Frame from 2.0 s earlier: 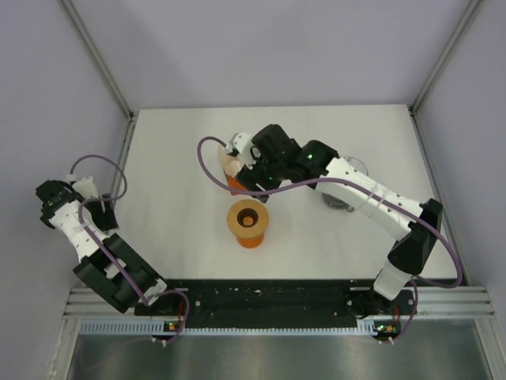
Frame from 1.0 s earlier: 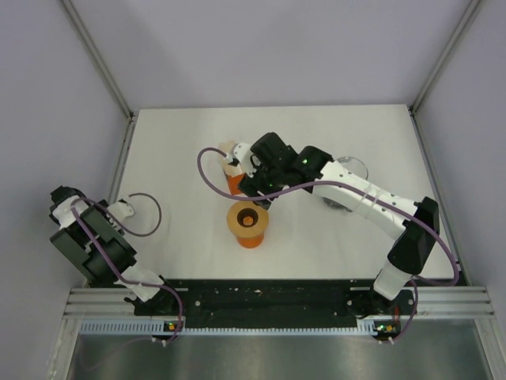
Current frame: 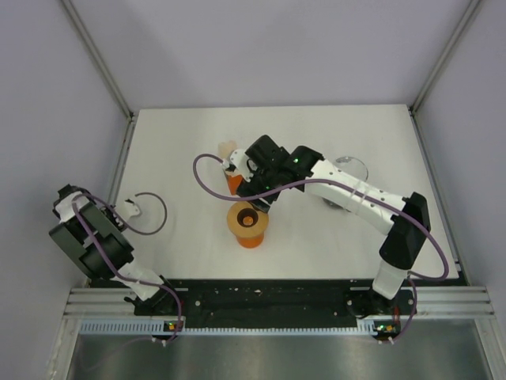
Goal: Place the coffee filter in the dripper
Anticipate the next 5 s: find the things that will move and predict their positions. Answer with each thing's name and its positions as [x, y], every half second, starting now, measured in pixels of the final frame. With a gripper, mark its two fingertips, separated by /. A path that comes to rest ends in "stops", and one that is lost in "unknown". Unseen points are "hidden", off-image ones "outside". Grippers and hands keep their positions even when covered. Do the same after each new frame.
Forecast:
clear glass dripper cone: hidden hidden [156, 150] [163, 148] [166, 151] [167, 156] [205, 162] [231, 170] [241, 175] [239, 180] [246, 196]
robot's left gripper: [107, 235]/[111, 243] [111, 190]/[118, 195] [138, 137]/[143, 136] [153, 129]/[154, 124] [160, 133]/[160, 128] [161, 138]/[161, 131] [152, 138]/[161, 130] [196, 135]/[212, 145] [229, 155]/[238, 163] [231, 166]/[231, 166] [241, 195]/[241, 195]
robot's right gripper: [256, 208]/[265, 190] [256, 206]/[266, 188] [241, 174]/[255, 155] [195, 169]/[207, 148] [177, 151]/[186, 137] [181, 151]/[181, 150] [219, 156]/[220, 155] [258, 164]/[259, 164] [255, 172]/[256, 172] [257, 171]/[271, 164] [270, 168]/[285, 161]

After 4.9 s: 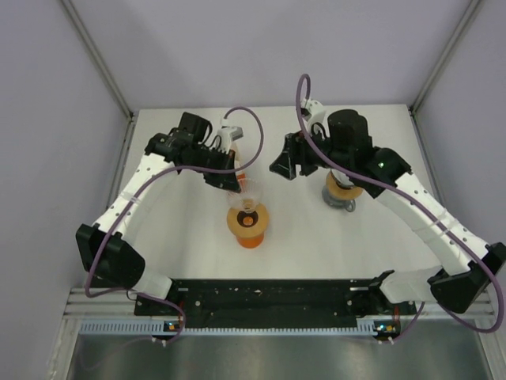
clear glass dripper cone: [246, 195] [246, 204] [247, 212] [249, 213] [249, 213] [252, 213] [259, 208] stops
orange stand with wooden collar: [248, 223] [248, 223] [249, 223] [250, 223] [250, 223] [252, 222] [259, 218] stops
robot's left gripper: [240, 190]/[240, 190] [241, 198]/[241, 198] [242, 203]/[242, 203] [243, 204]/[243, 204] [243, 205]/[243, 205] [247, 206]/[247, 206] [256, 199]/[256, 199] [251, 184]/[260, 190] [209, 152]/[226, 152] [210, 160]/[221, 159] [218, 148]/[218, 148]
robot's right gripper: [271, 166]/[286, 158] [266, 176]/[278, 169] [253, 197]/[264, 191] [257, 204]/[259, 203] [258, 205]/[259, 204] [261, 206]/[262, 205] [270, 200]/[272, 200] [272, 199]/[273, 198] [266, 196]/[273, 192] [264, 187]/[273, 181] [257, 167]/[266, 161]

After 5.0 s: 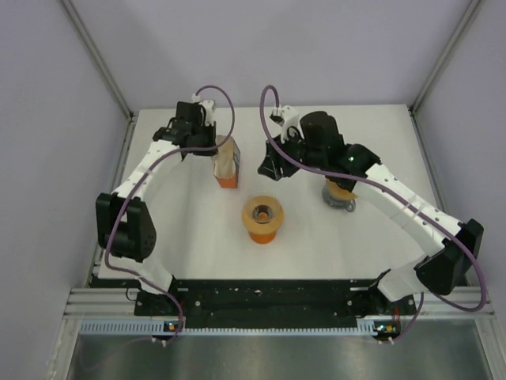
orange coffee filter box: [227, 162] [228, 155] [235, 160] [233, 155] [231, 156] [240, 165] [237, 166] [236, 166] [236, 159] [237, 152] [238, 152]
robot's left gripper: [217, 151]/[217, 151] [219, 144]/[219, 144] [225, 148]/[225, 148] [217, 147]/[217, 147] [217, 147]/[217, 147] [212, 152]/[224, 152] [212, 147]/[227, 155] [217, 149]/[217, 149] [219, 141]/[219, 141] [217, 133]/[217, 133] [219, 134]/[219, 134]
robot's right gripper: [259, 170]/[268, 163] [241, 157]/[252, 151] [243, 152]/[258, 143] [228, 149]/[246, 138] [233, 154]/[238, 150] [245, 159]/[246, 158] [242, 151]/[242, 150] [236, 154]/[236, 154] [234, 150]/[240, 139] [238, 152]/[240, 148] [241, 151]/[244, 146]

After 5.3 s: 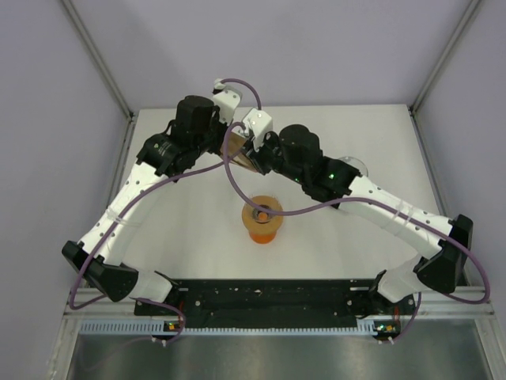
orange coffee filter box: [239, 152] [239, 152] [240, 153] [240, 155] [241, 156] [238, 152] [225, 171] [221, 183] stops
white paper coffee filter: hidden hidden hidden hidden [243, 150] [255, 146] [256, 157] [252, 174] [251, 184] stops
robot's left gripper: [220, 134]/[220, 134] [220, 134]/[220, 134] [220, 135]/[220, 135] [220, 136]/[220, 136] [222, 139]/[222, 139] [216, 136]/[216, 136] [203, 156]/[203, 156] [203, 175]/[204, 175] [198, 166]/[213, 170] [218, 149]/[228, 165] [239, 168]/[245, 183]
robot's right gripper: [242, 151]/[247, 146] [240, 149]/[245, 144] [241, 149]/[244, 146] [241, 148]/[242, 147] [247, 139]/[247, 139] [262, 136]/[262, 136] [268, 147]/[269, 147] [266, 163]/[266, 162] [262, 172]/[262, 171] stops

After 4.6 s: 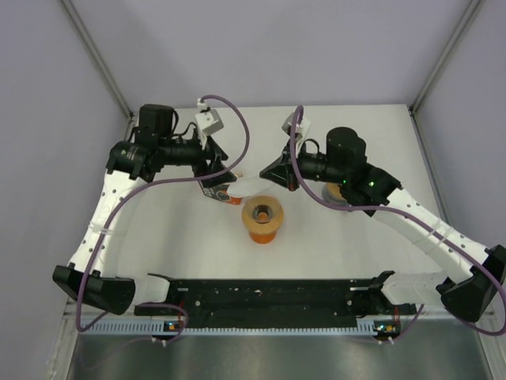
clear glass dripper cone: [263, 210] [263, 210] [263, 210] [263, 210] [263, 210] [263, 210] [263, 210] [263, 210] [262, 210] [253, 211] [251, 212]
orange stand with wooden collar: [263, 219] [263, 219] [263, 219] [263, 219] [263, 219] [263, 219] [263, 219] [263, 219] [262, 219] [253, 221] [251, 222]
white paper coffee filter: [250, 187] [251, 186] [255, 184] [252, 190] [256, 195] [256, 202] [256, 206] [258, 207] [262, 210] [253, 211] [251, 212]
robot's left gripper: [227, 158]/[236, 176] [244, 176]/[246, 180] [243, 183]/[243, 183] [249, 195]/[249, 195] [253, 196]/[253, 196] [254, 202]/[254, 202] [250, 195]/[250, 195] [249, 195]/[249, 195] [242, 186]/[249, 192] [238, 180]/[246, 185] [238, 186]/[246, 192]
robot's right gripper: [260, 173]/[260, 172] [260, 174]/[260, 173] [267, 167]/[270, 164] [258, 185]/[258, 185] [254, 190]/[255, 190] [261, 202]/[262, 202] [259, 208]/[259, 207] [257, 211]/[257, 210] [254, 215]/[254, 215] [248, 215]/[248, 214] [249, 218]/[249, 217]

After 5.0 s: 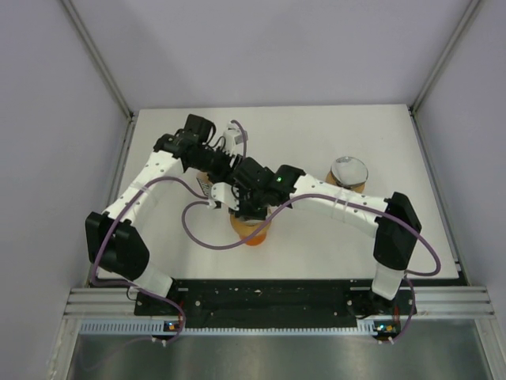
clear glass dripper cone: [251, 212] [254, 212] [257, 211] stops
orange stand with wooden collar: [251, 222] [254, 221] [257, 221] stops
white paper coffee filter: [251, 212] [254, 212] [257, 211] [260, 213] [261, 214] [262, 214] [262, 212] [260, 211] [261, 214] [261, 212] [260, 209]
robot's left gripper: [238, 186]/[246, 192] [247, 191]/[249, 193] [249, 194]/[249, 194] [248, 197]/[248, 198] [243, 182]/[250, 189] [248, 192]/[252, 197] stops
robot's right gripper: [249, 218]/[249, 217] [252, 211]/[252, 211] [258, 211]/[258, 207] [258, 205]/[258, 204] [254, 215]/[254, 214] [255, 217]/[255, 217] [256, 205]/[256, 204] [259, 204]/[259, 197] [259, 227]/[258, 222] [257, 222]/[257, 217] [260, 203]/[263, 194]

